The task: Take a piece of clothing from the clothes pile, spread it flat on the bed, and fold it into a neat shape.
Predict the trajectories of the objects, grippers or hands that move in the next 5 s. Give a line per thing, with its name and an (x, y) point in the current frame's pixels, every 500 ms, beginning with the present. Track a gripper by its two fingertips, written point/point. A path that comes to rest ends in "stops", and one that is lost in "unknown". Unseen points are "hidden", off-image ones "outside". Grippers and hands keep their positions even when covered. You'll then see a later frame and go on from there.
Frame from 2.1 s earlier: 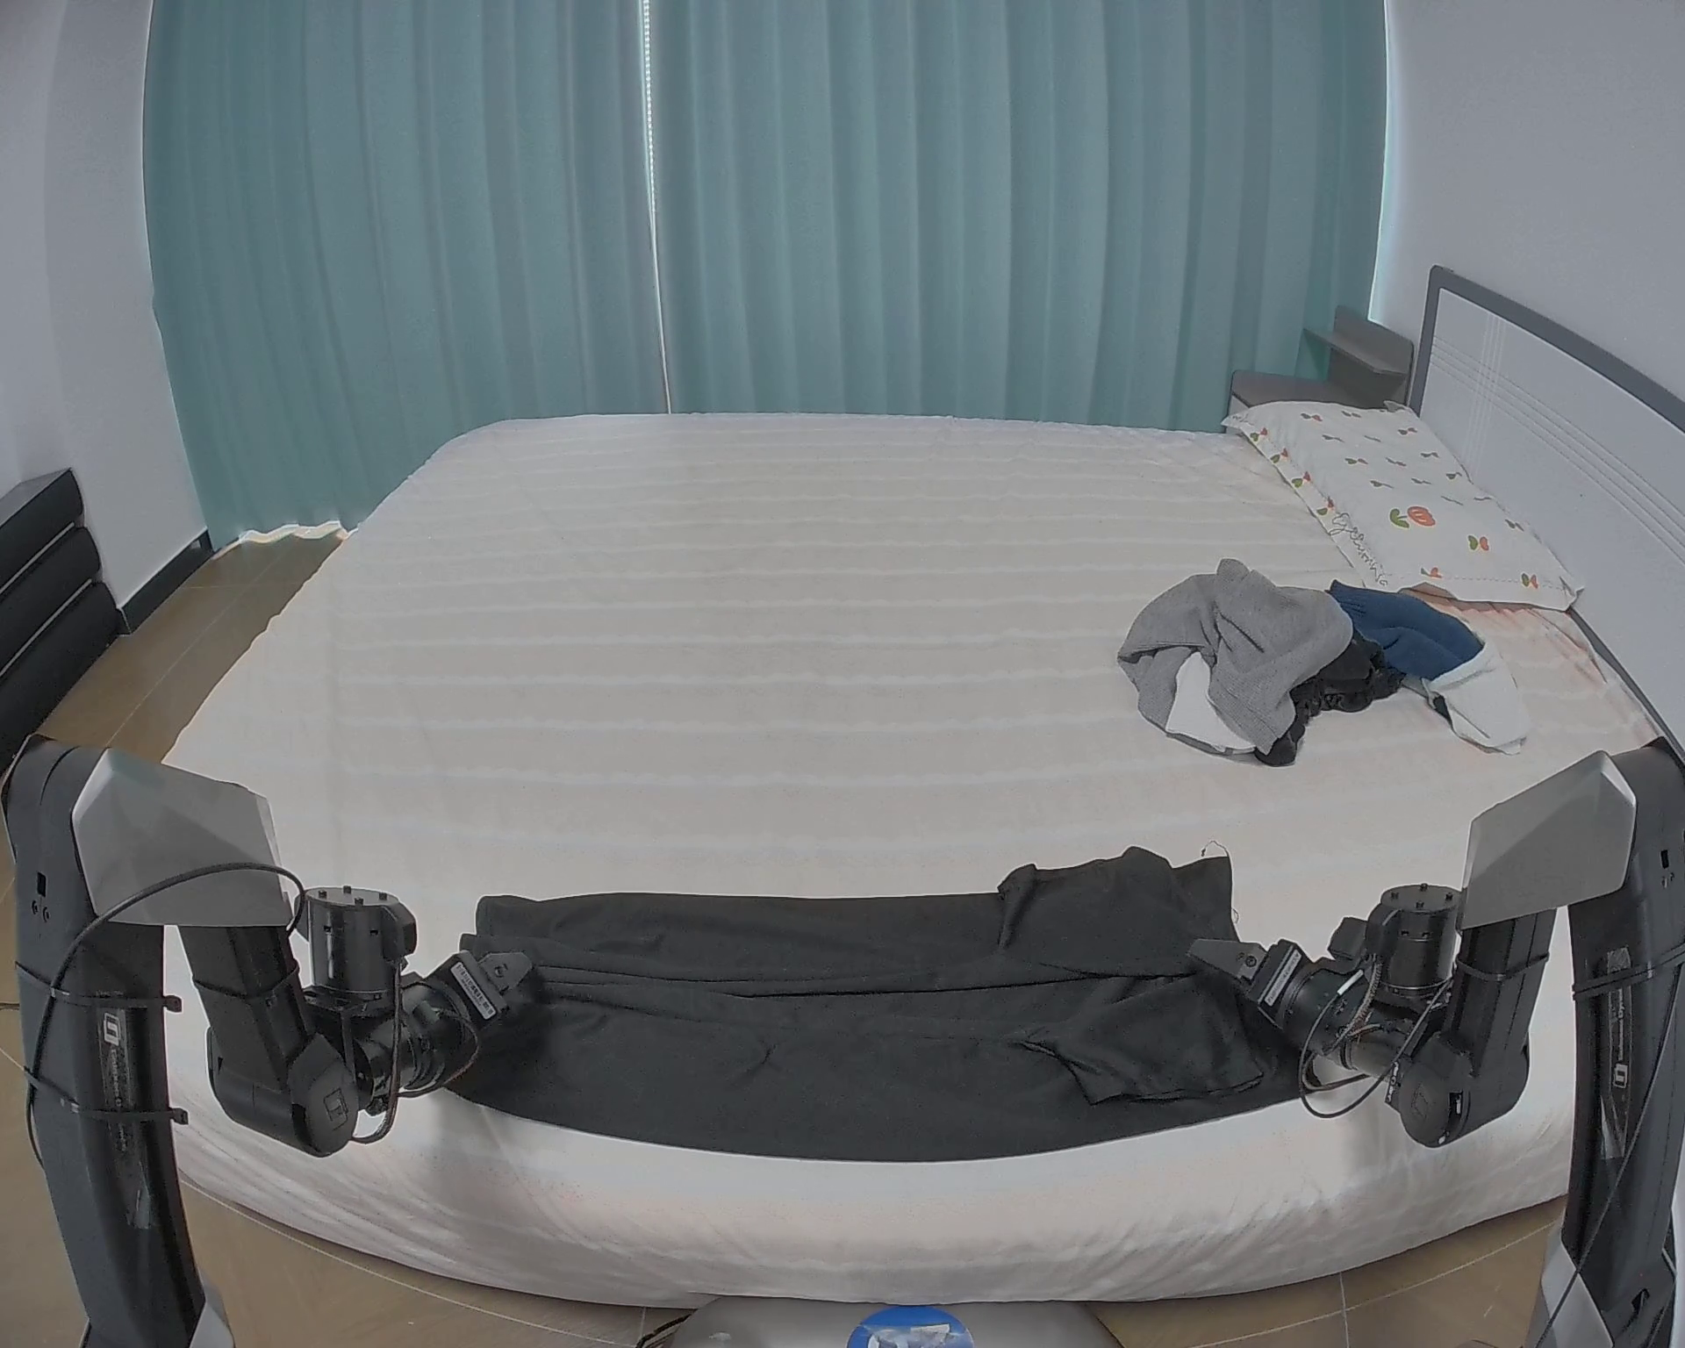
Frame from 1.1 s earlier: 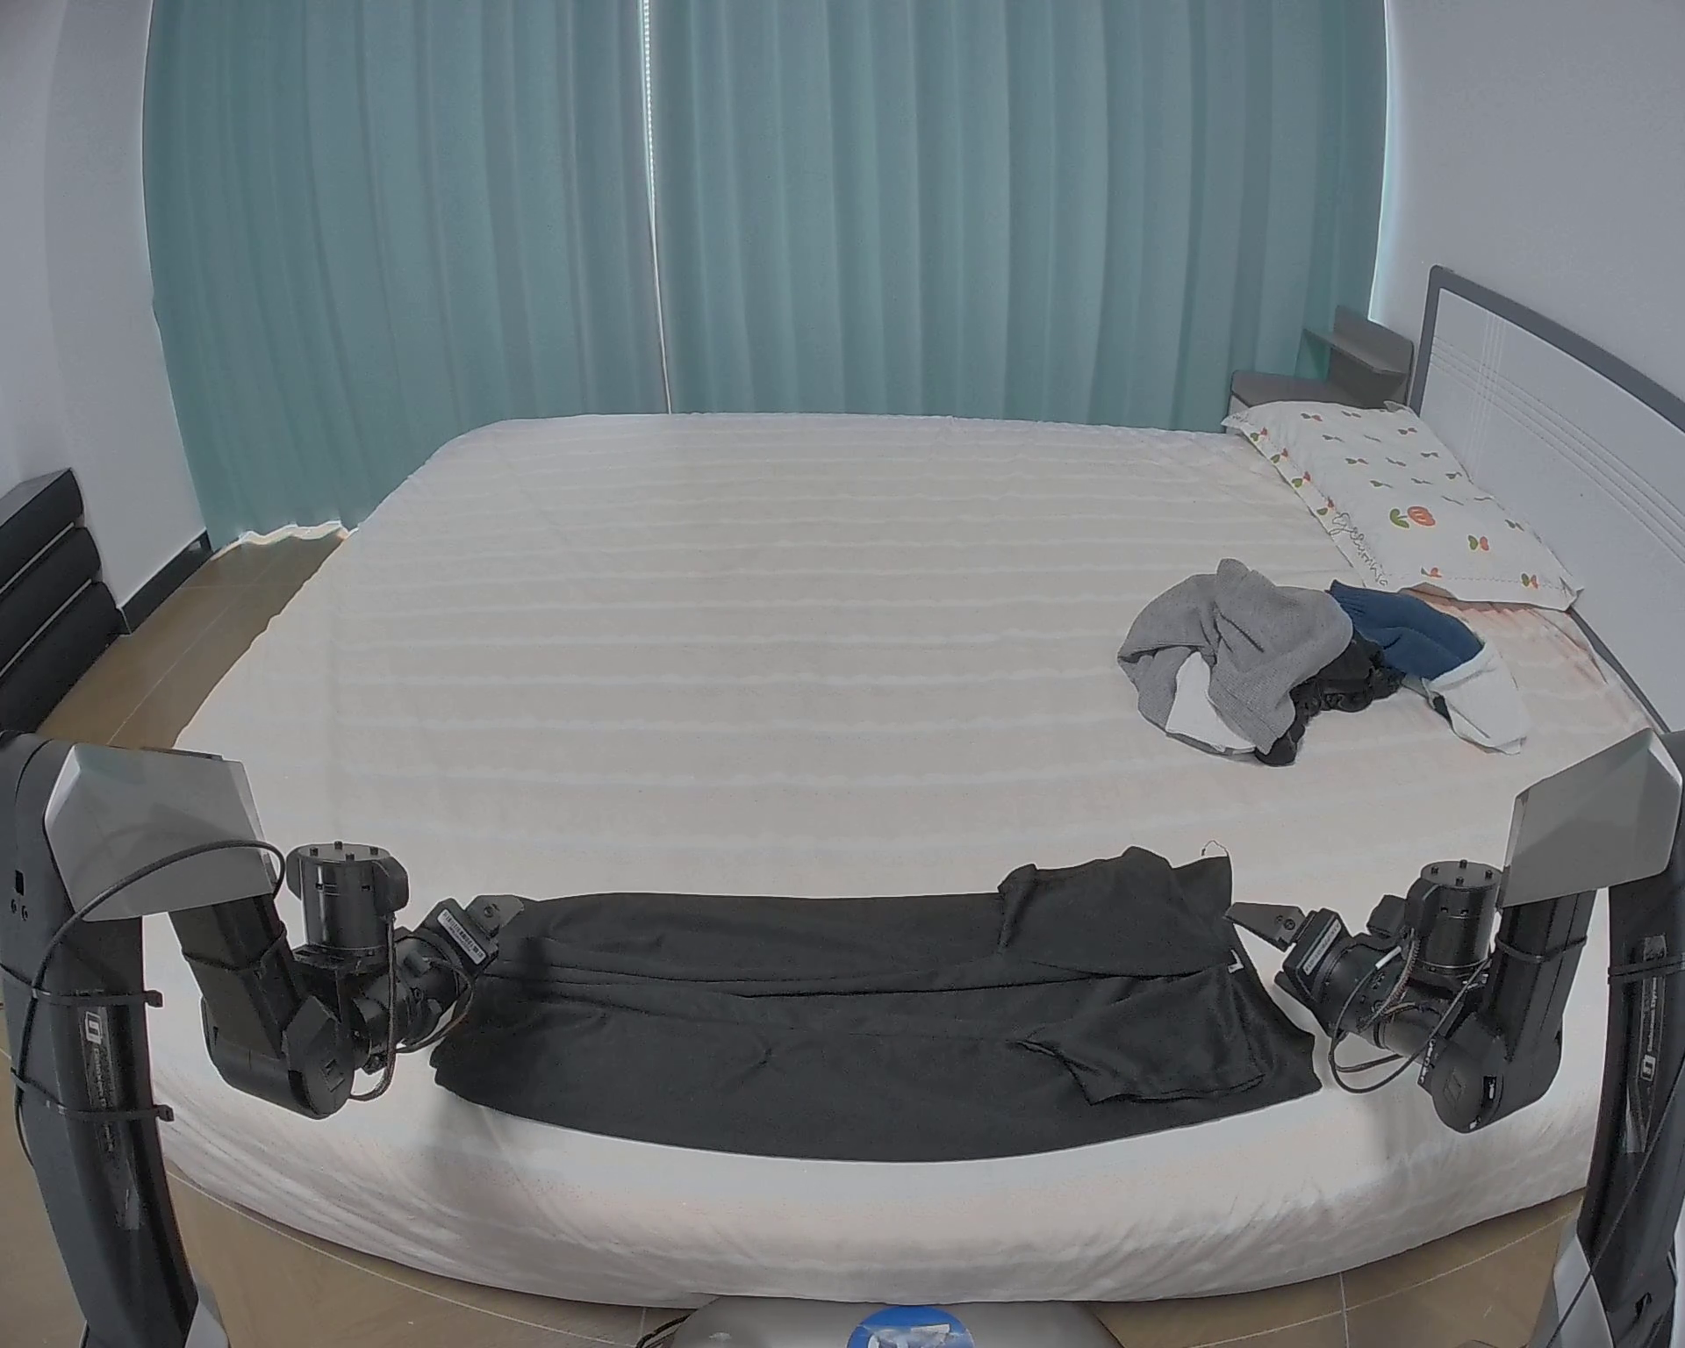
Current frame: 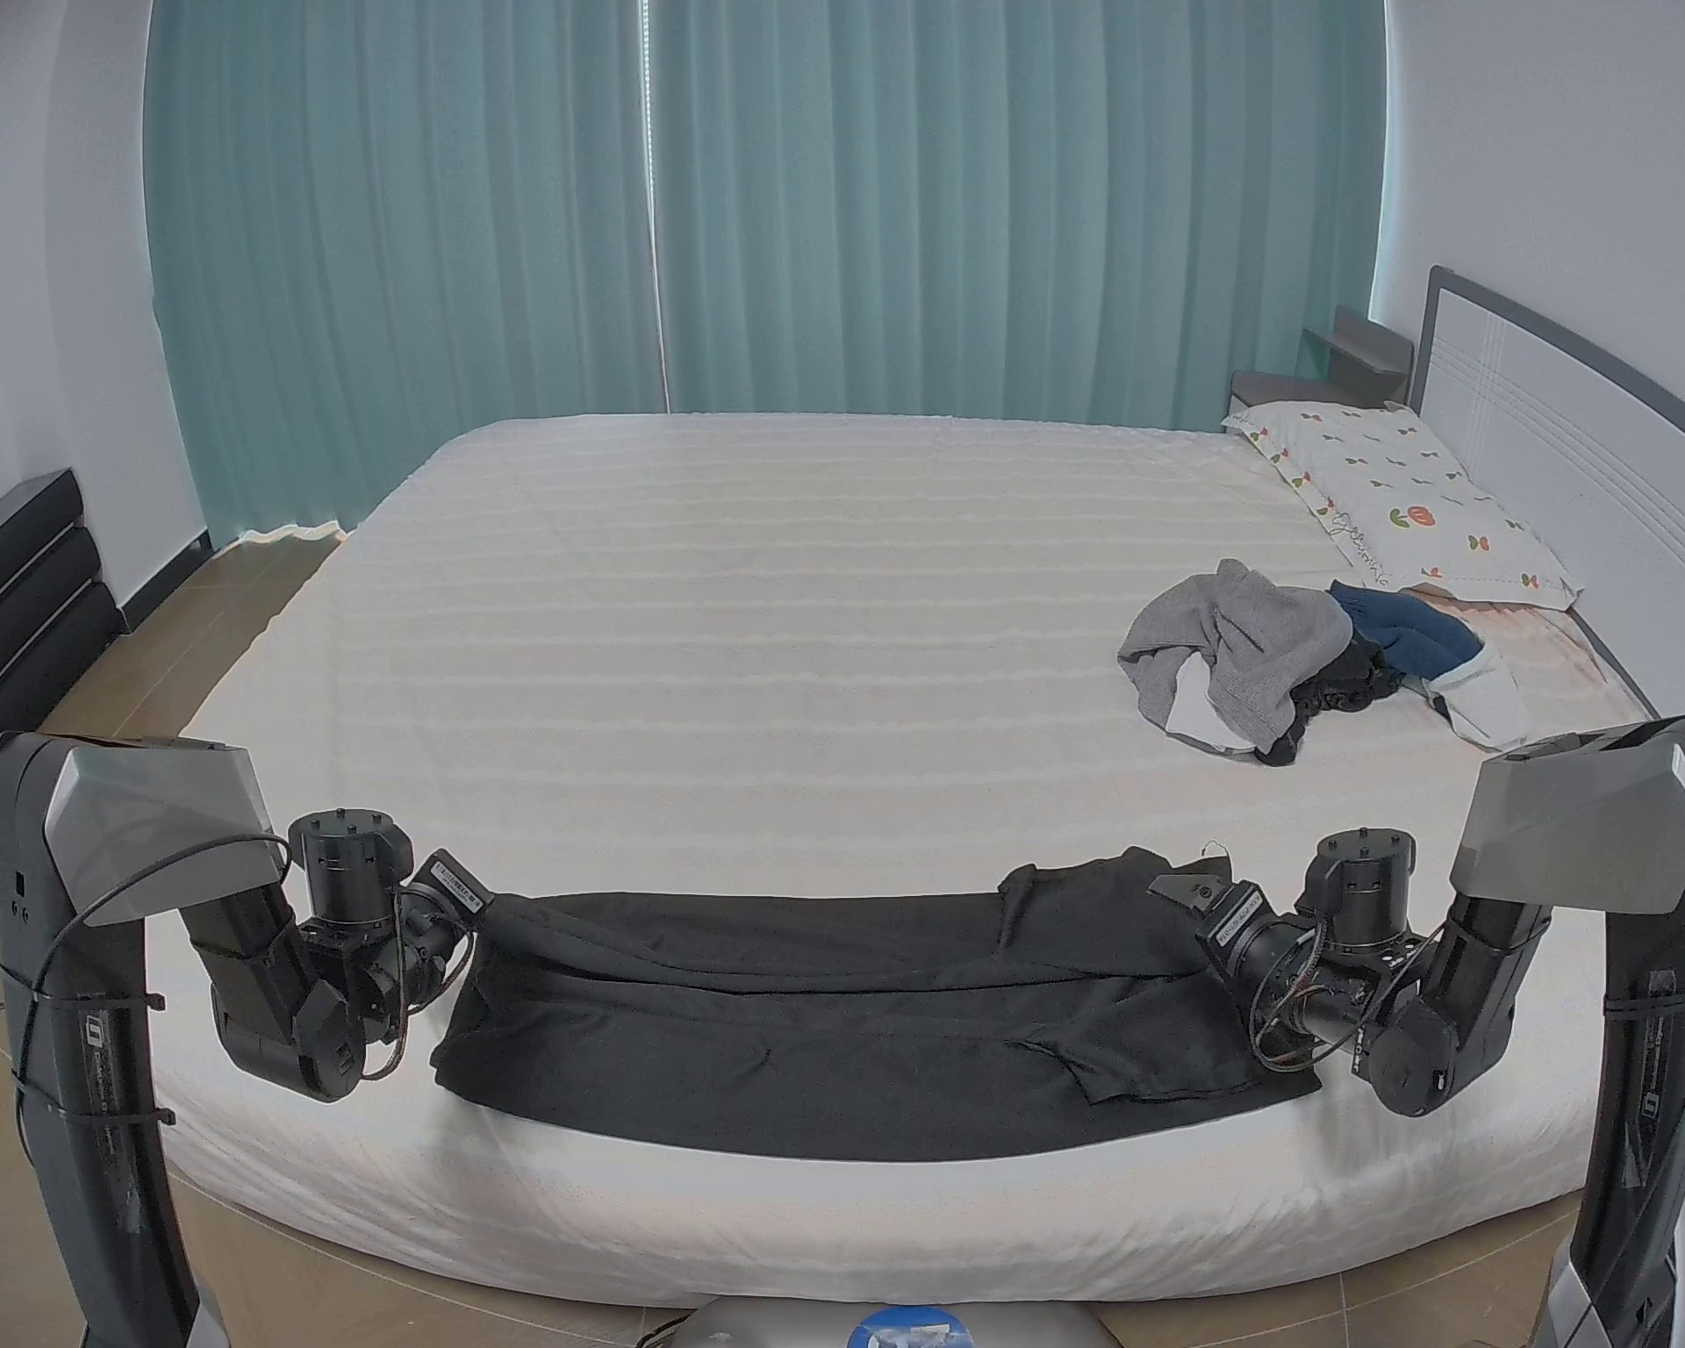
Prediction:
robot's left gripper: (461, 891)/(465, 886) (463, 874)/(467, 869) (463, 870)/(467, 866) (463, 869)/(466, 865) (460, 837)/(463, 832) (446, 812)/(449, 808) (456, 879)/(460, 875) (466, 928)/(536, 861) (497, 904)/(576, 836) (513, 936)/(597, 877) (520, 902)/(526, 899)
robot's right gripper: (1162, 875)/(1214, 956) (1145, 895)/(1199, 978) (1134, 893)/(1191, 974) (1172, 922)/(1174, 926) (1185, 857)/(1188, 862) (1215, 823)/(1218, 827) (1202, 916)/(1205, 920) (1192, 926)/(1195, 930) (1187, 936)/(1190, 940) stops

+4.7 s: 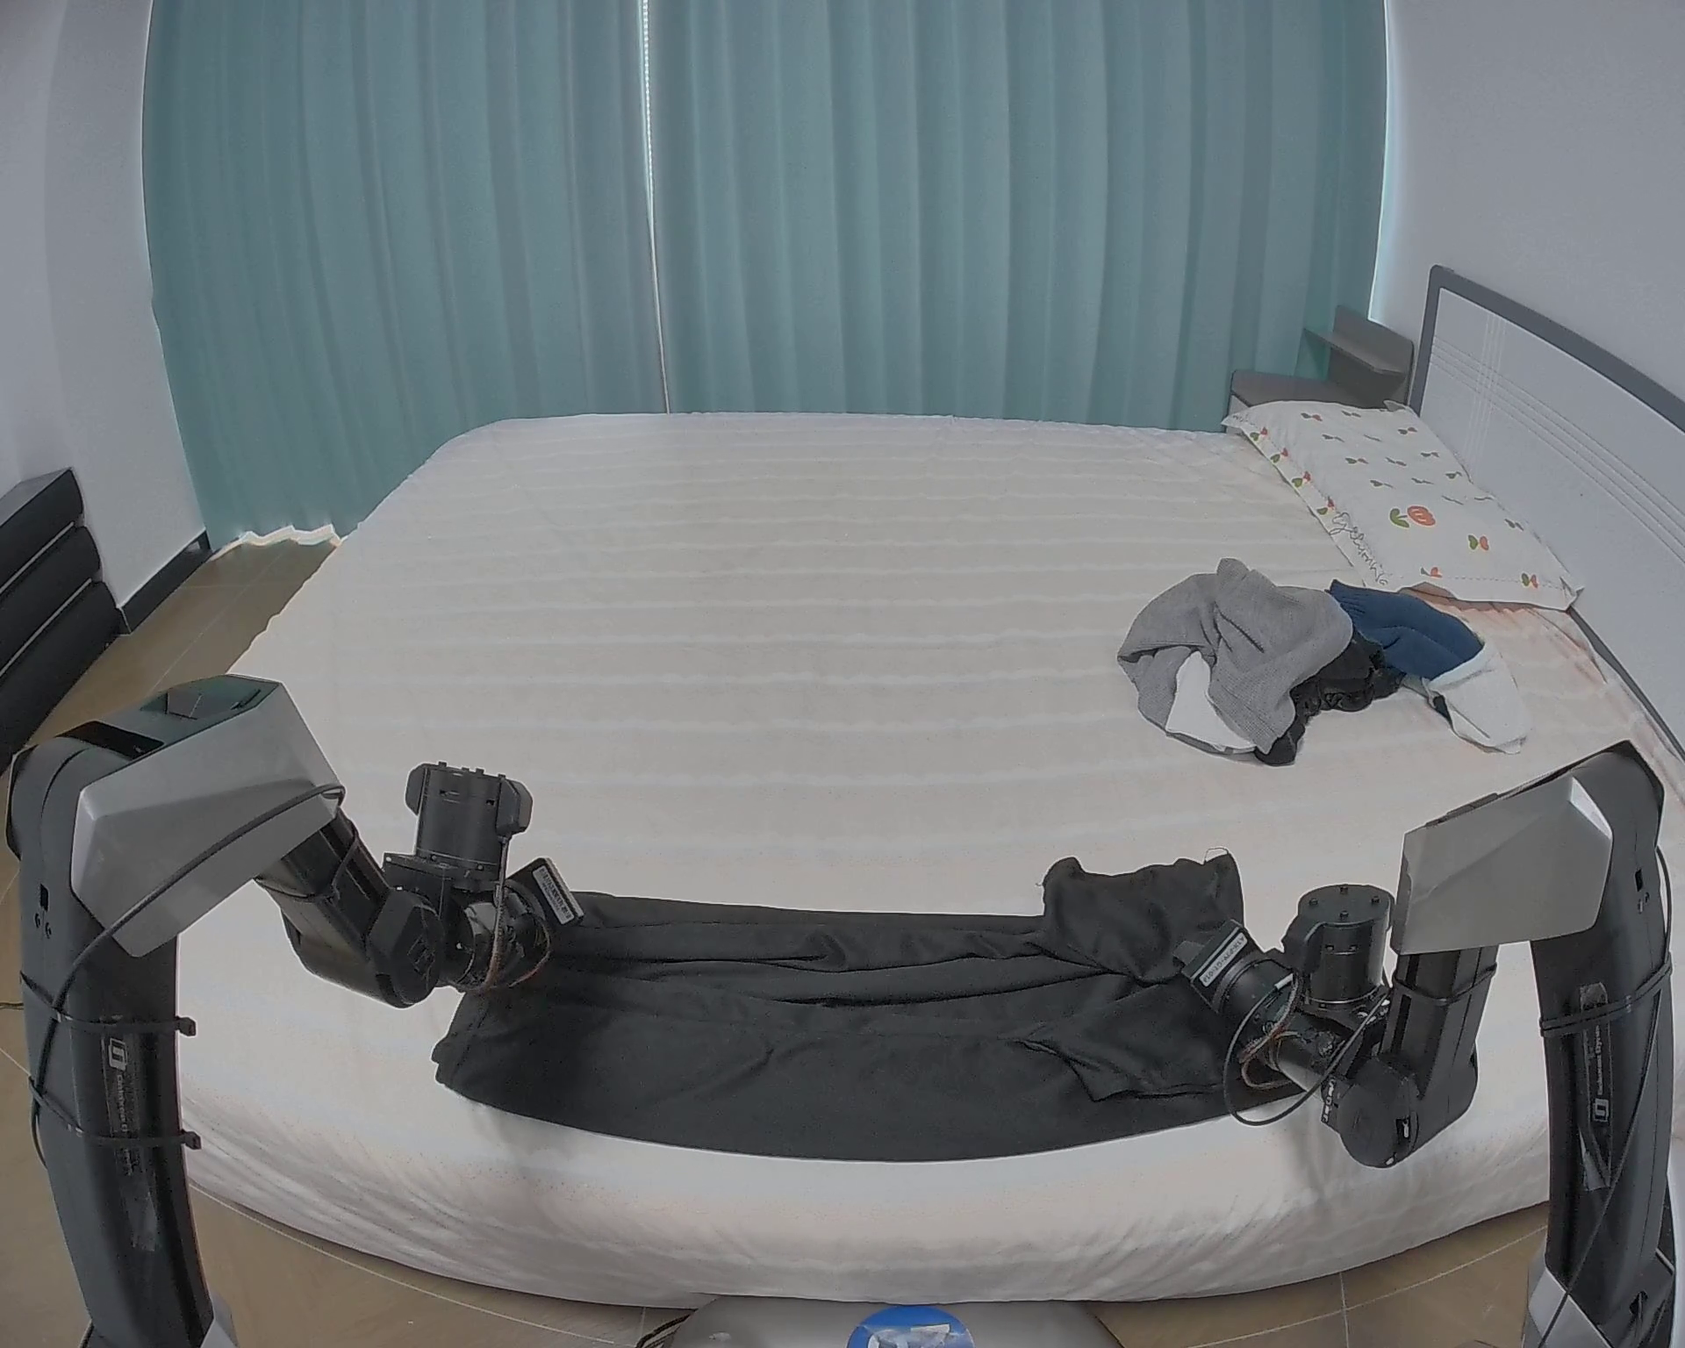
black T-shirt: (890, 1019) (880, 999) (871, 978) (868, 962) (867, 946) (869, 959) (873, 991) (877, 1017) stops
robot's left gripper: (525, 928)/(554, 910) (507, 880)/(512, 877) (484, 771)/(488, 766) (470, 780)/(474, 775) (460, 756)/(463, 751) (455, 768)/(458, 763) (450, 859)/(454, 855) (460, 945)/(463, 941) (427, 1007)/(496, 938) (413, 970)/(481, 889) (446, 896)/(514, 822)
robot's right gripper: (1186, 939)/(1189, 942) (1182, 934)/(1185, 938) (1182, 827)/(1185, 831) (1190, 789)/(1192, 793) (1174, 733)/(1177, 736) (1174, 748)/(1178, 751) (1192, 883)/(1196, 886) (1187, 967)/(1191, 970) (1172, 949)/(1221, 983) (1220, 882)/(1278, 948) (1229, 896)/(1273, 968)

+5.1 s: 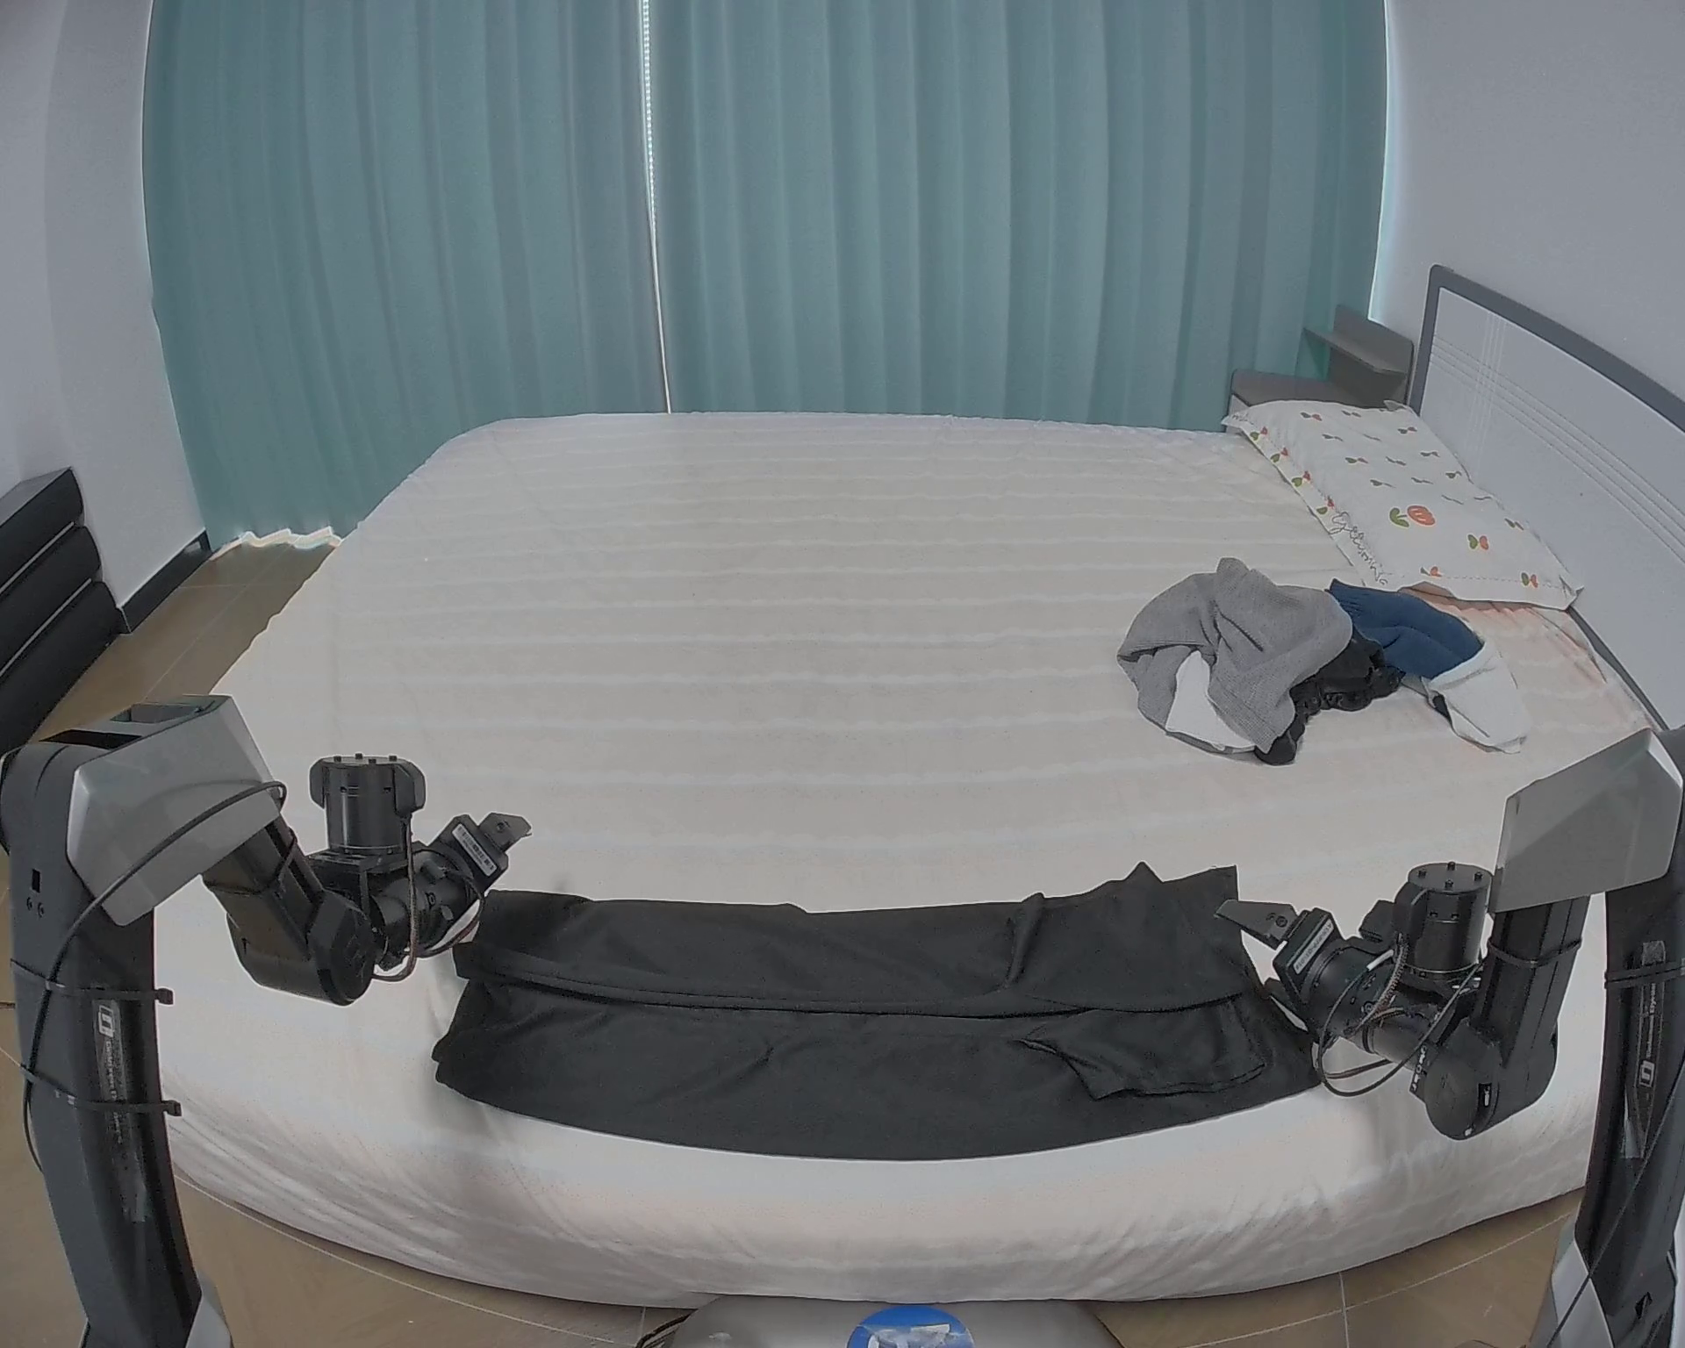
black T-shirt: (877, 1019) (877, 1019) (877, 1019) (877, 1019) (877, 1019) (877, 1017) (877, 1016) (873, 1009) (861, 995) (844, 977) (828, 959)
robot's left gripper: (456, 902)/(525, 831) (481, 890)/(488, 883) (464, 879)/(468, 873) (458, 917)/(528, 860) (471, 959)/(552, 926) (470, 976)/(554, 950) (503, 965)/(510, 963) (498, 958)/(505, 956) (497, 943)/(504, 940) (517, 917)/(523, 913) (531, 887)/(538, 883)
robot's right gripper: (1233, 898)/(1275, 972) (1263, 878)/(1294, 960) (1261, 885)/(1292, 967) stops

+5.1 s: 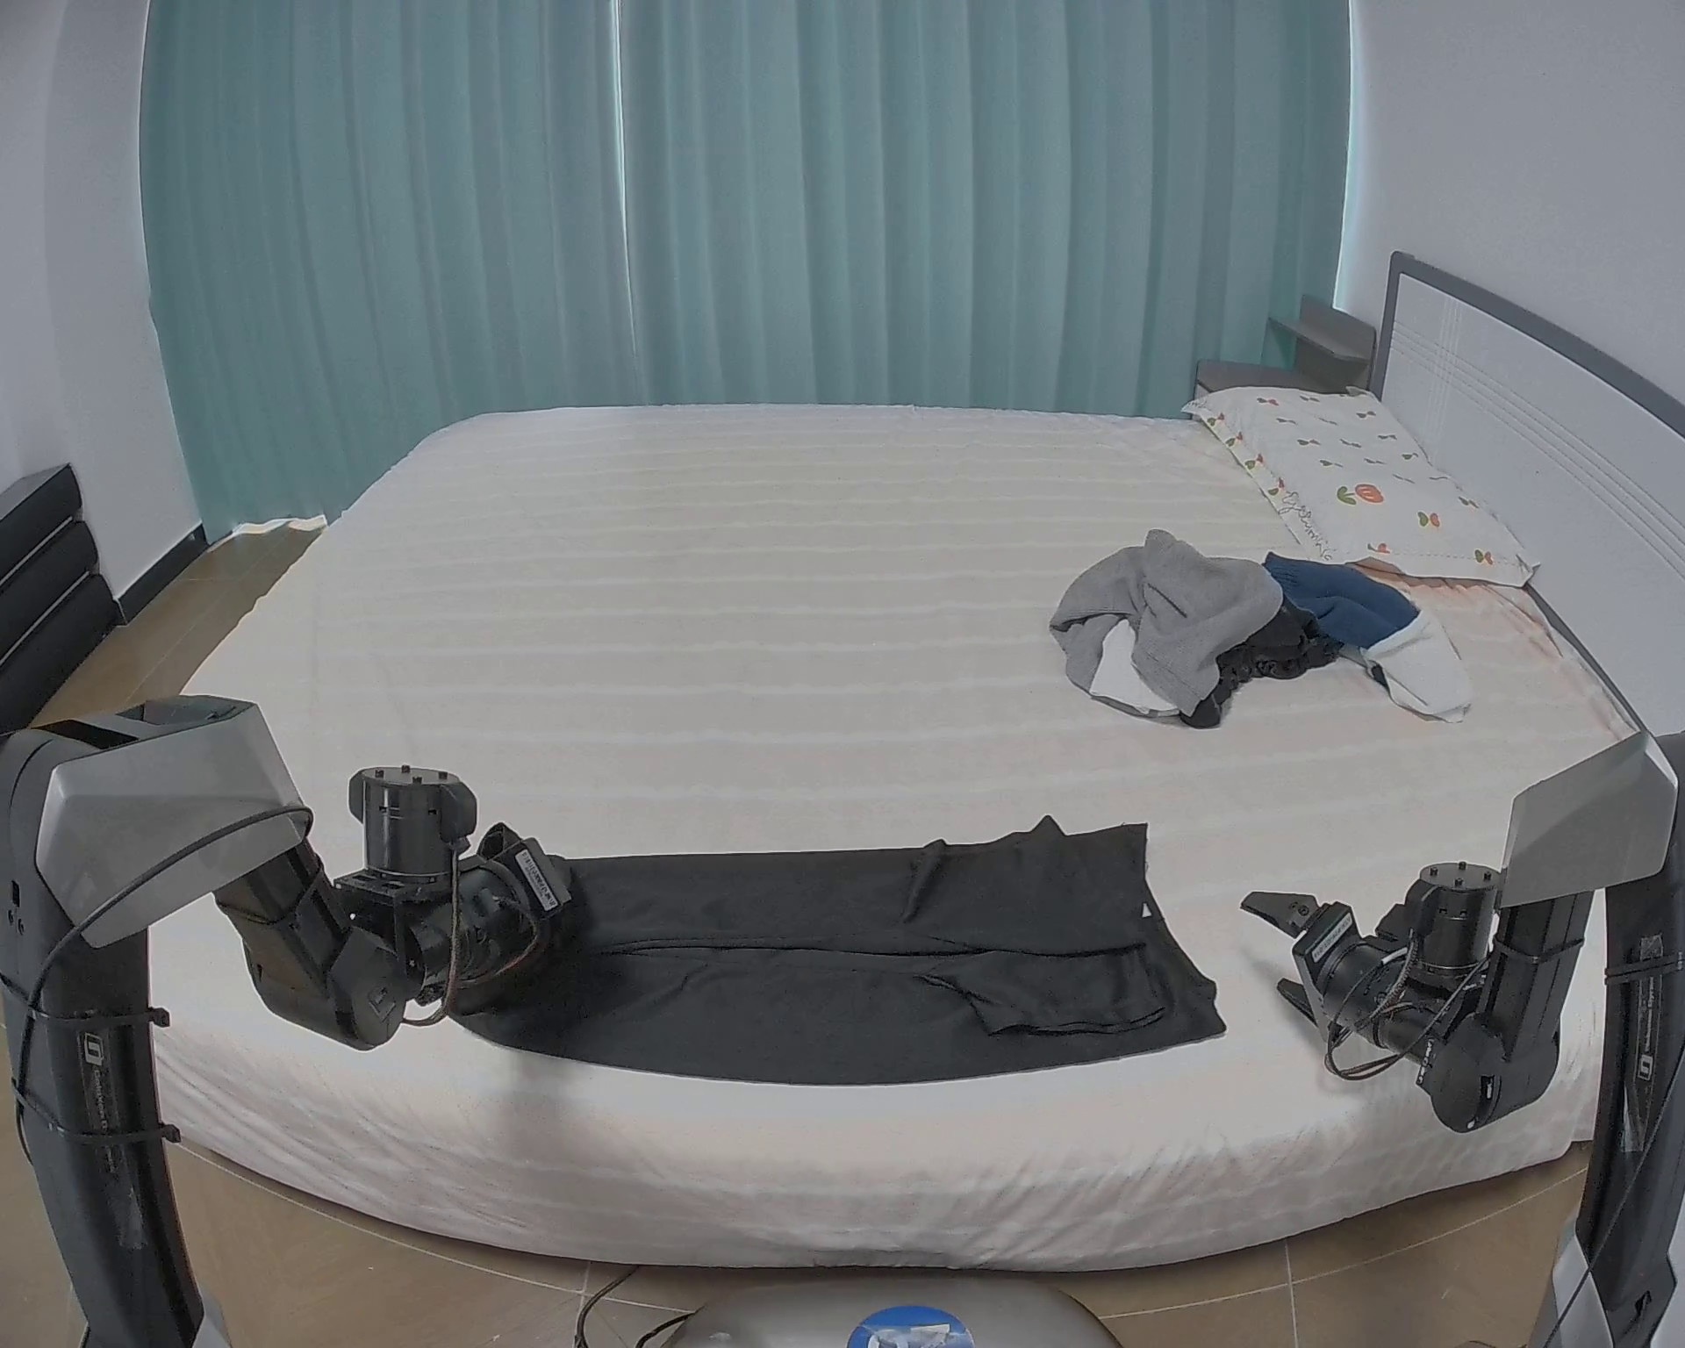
black T-shirt: (824, 956) (782, 953) (721, 953) (669, 961) (674, 974) (674, 972) (678, 949) (716, 940) (809, 941) (910, 948) (964, 954)
robot's left gripper: (540, 883)/(548, 879) (613, 864)/(622, 860) (709, 836)/(718, 831) (776, 842)/(785, 837) (760, 896)/(859, 839) (658, 938)/(757, 861) (569, 950)/(626, 843) (533, 935)/(577, 825) (536, 942)/(580, 834) stops
robot's right gripper: (1255, 891)/(1287, 973) (1255, 891)/(1287, 973) (1254, 892)/(1286, 973) (1251, 896)/(1285, 976) (1247, 900)/(1282, 979) (1246, 900)/(1281, 980) (1247, 901)/(1282, 980) (1221, 903)/(1263, 980) (1196, 900)/(1249, 973) (1076, 942)/(1171, 982) (1070, 892)/(1172, 934)

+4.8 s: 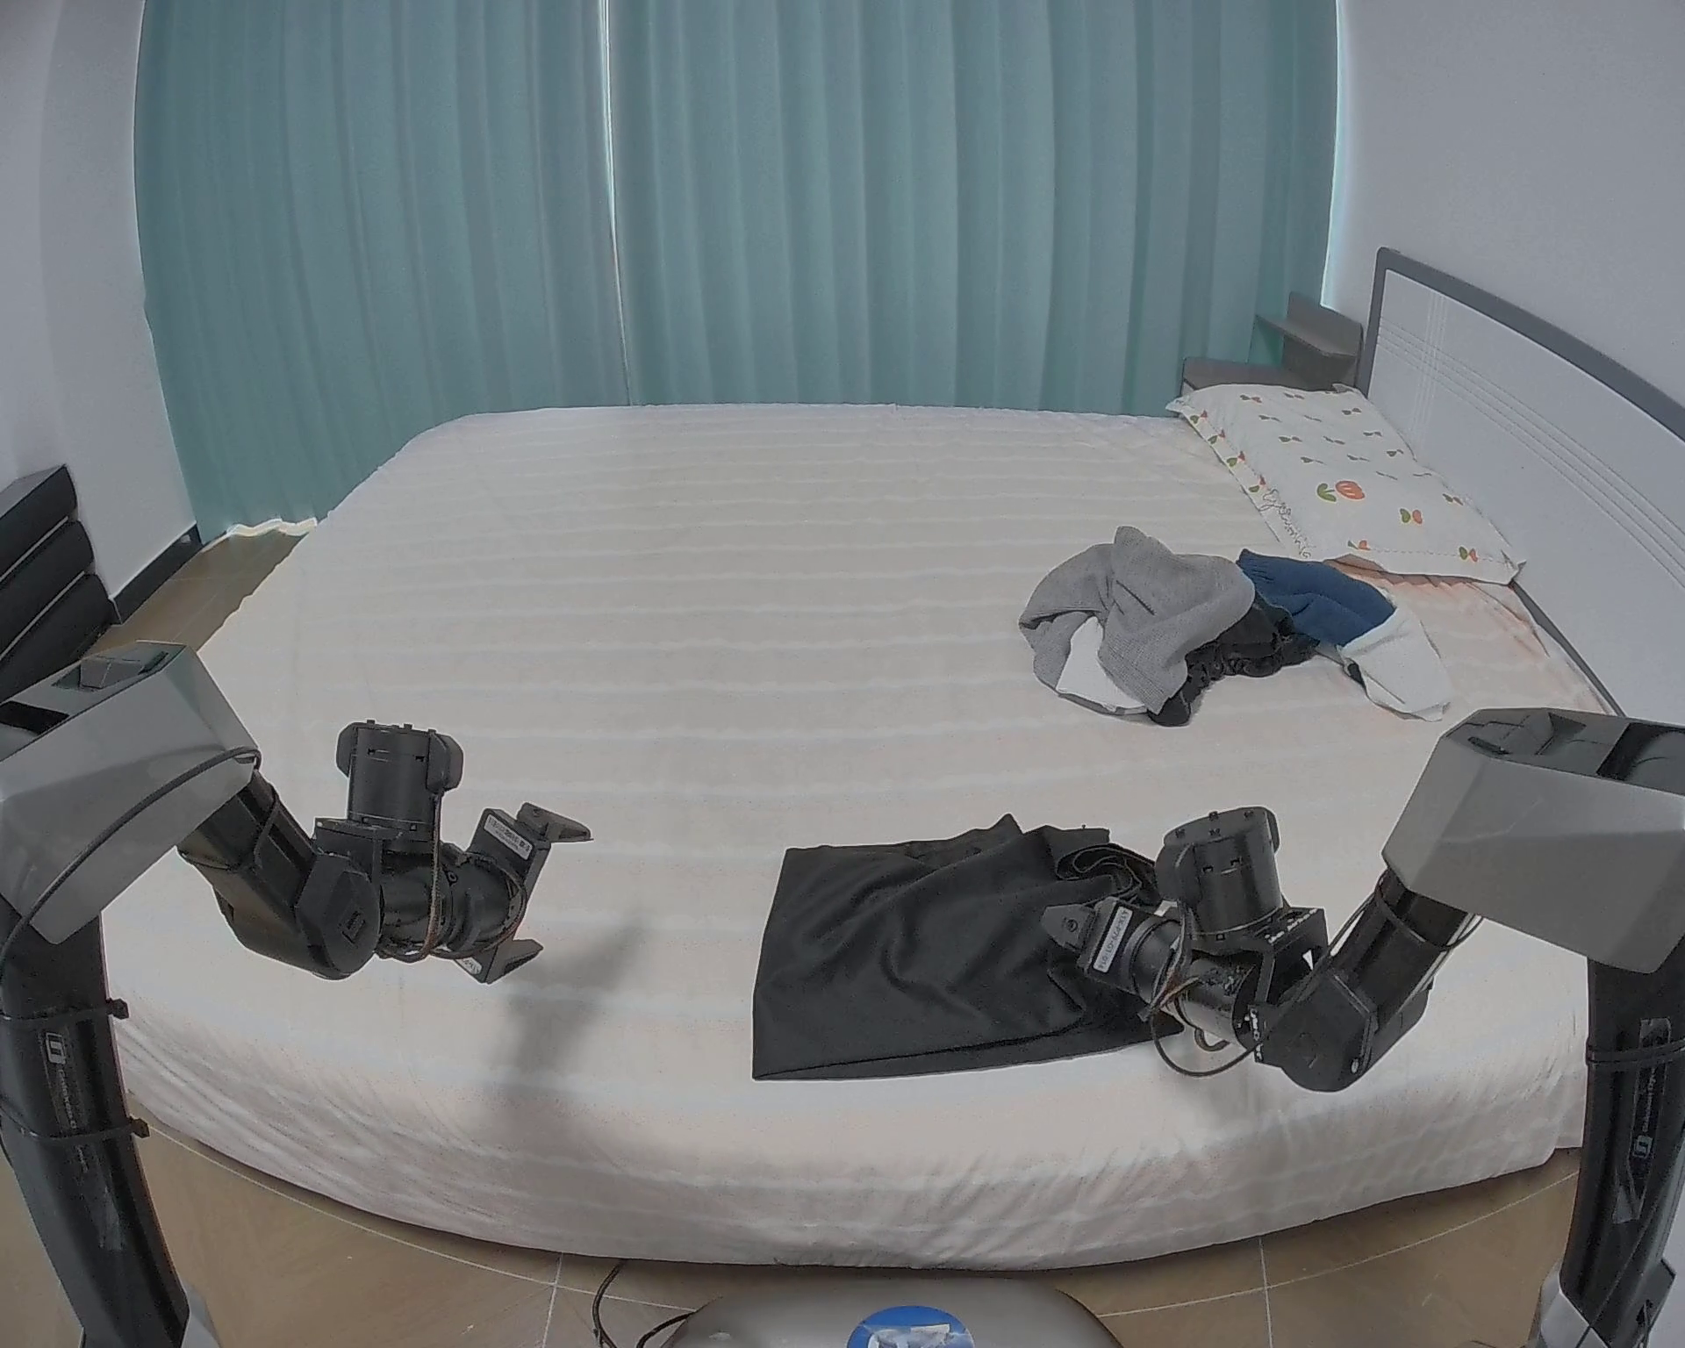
black T-shirt: (964, 953) (964, 955) (964, 957) (964, 958) (964, 958) (964, 958) (966, 973) (968, 991) stops
robot's right gripper: (1060, 903)/(1162, 945) (1059, 887)/(1163, 927) (1042, 906)/(1148, 931) (1131, 963)/(1137, 965) (1160, 985)/(1169, 987) (1159, 883)/(1245, 923) (1086, 822)/(1150, 898) (1035, 871)/(1105, 940) (1069, 804)/(1131, 875) (1121, 801)/(1173, 877) (1139, 794)/(1188, 871)

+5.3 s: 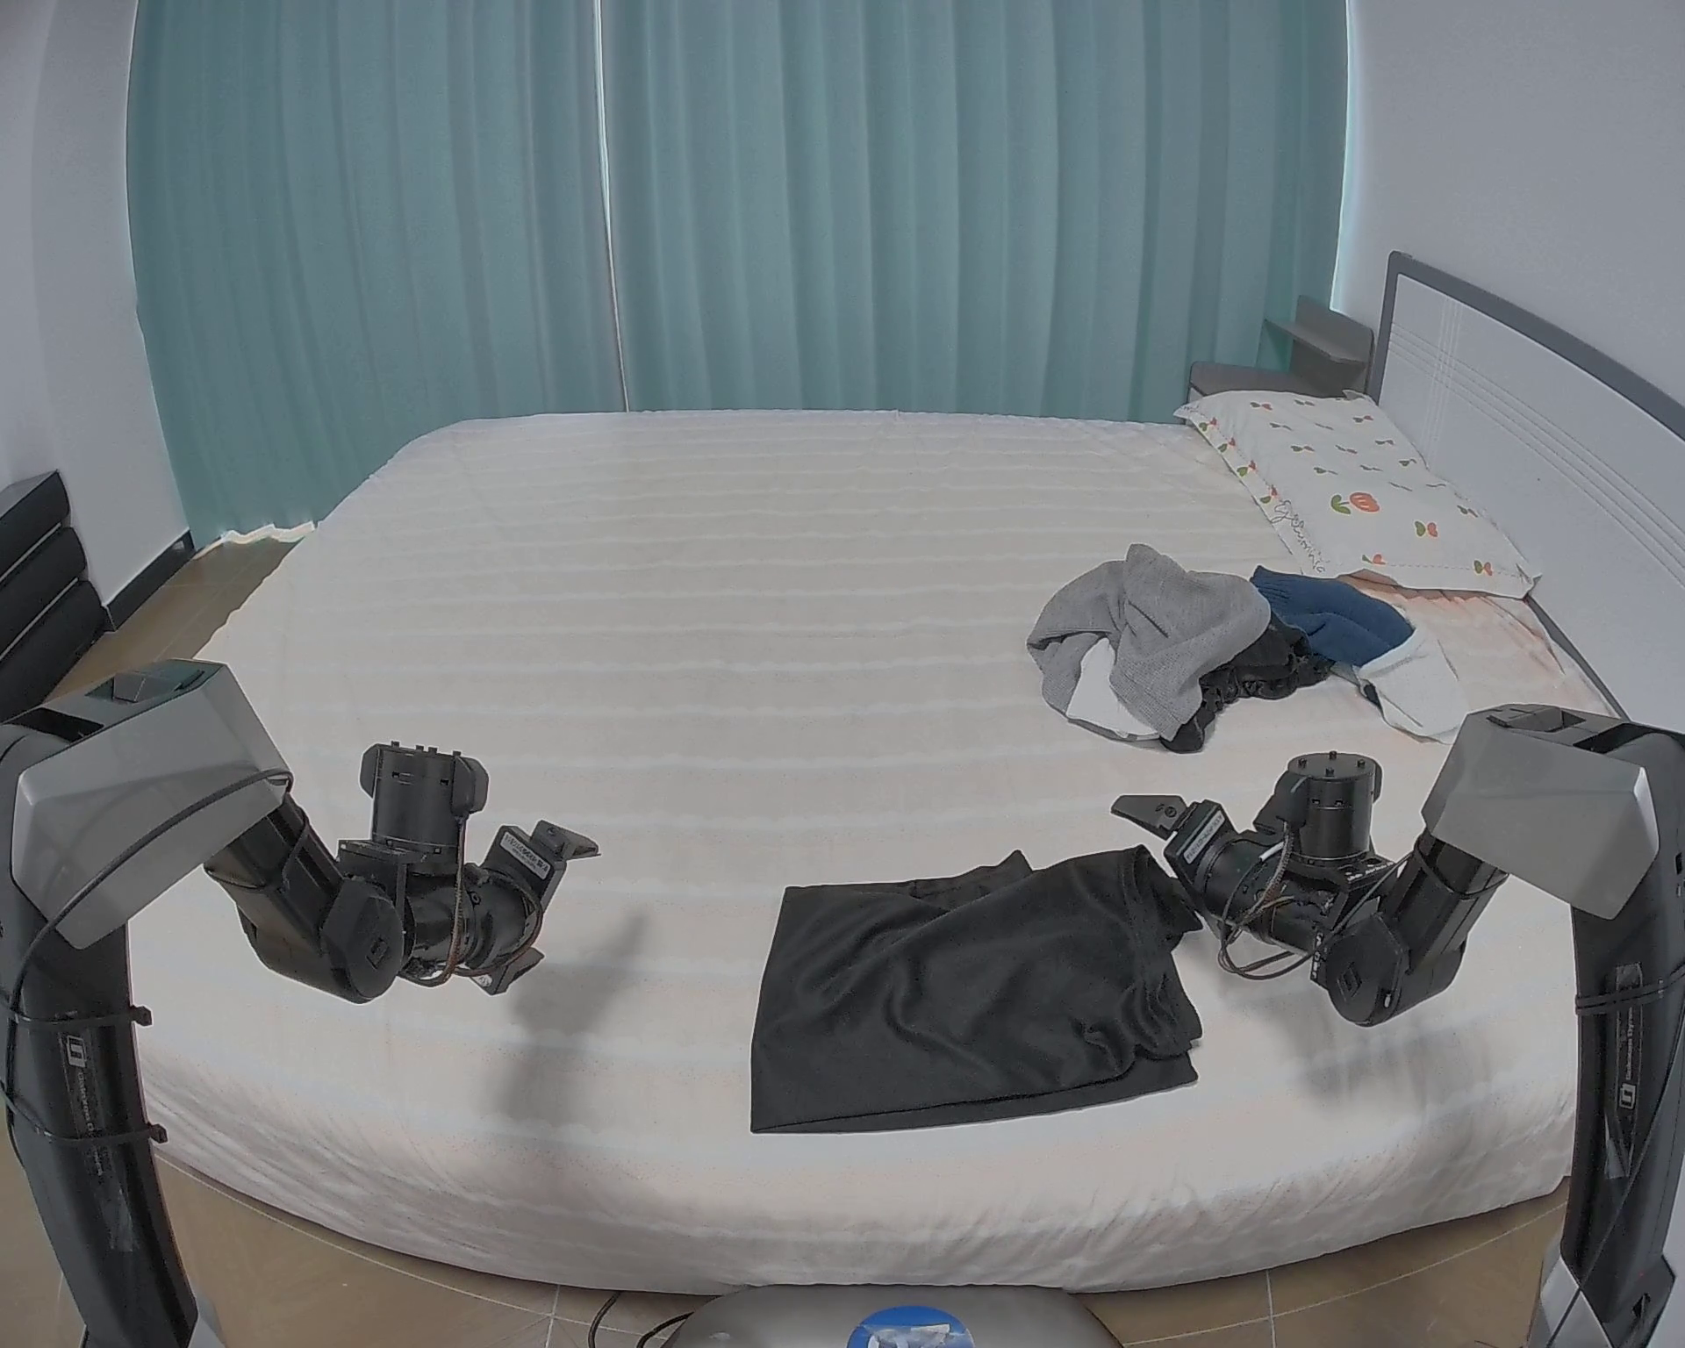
black T-shirt: (972, 995) (972, 995) (974, 993) (973, 980) (966, 928) (964, 919) (964, 919) (969, 919) (975, 942) (980, 966) (985, 985)
robot's right gripper: (1124, 794)/(1175, 871) (1125, 836)/(1142, 859) (1151, 846)/(1155, 852) (1148, 834)/(1198, 908) (1129, 864)/(1184, 926) (1106, 890)/(1150, 927) (1162, 952)/(1165, 954) (1187, 959)/(1190, 961) (1192, 979)/(1197, 982) (1175, 879)/(1228, 930) (1165, 853)/(1209, 920)

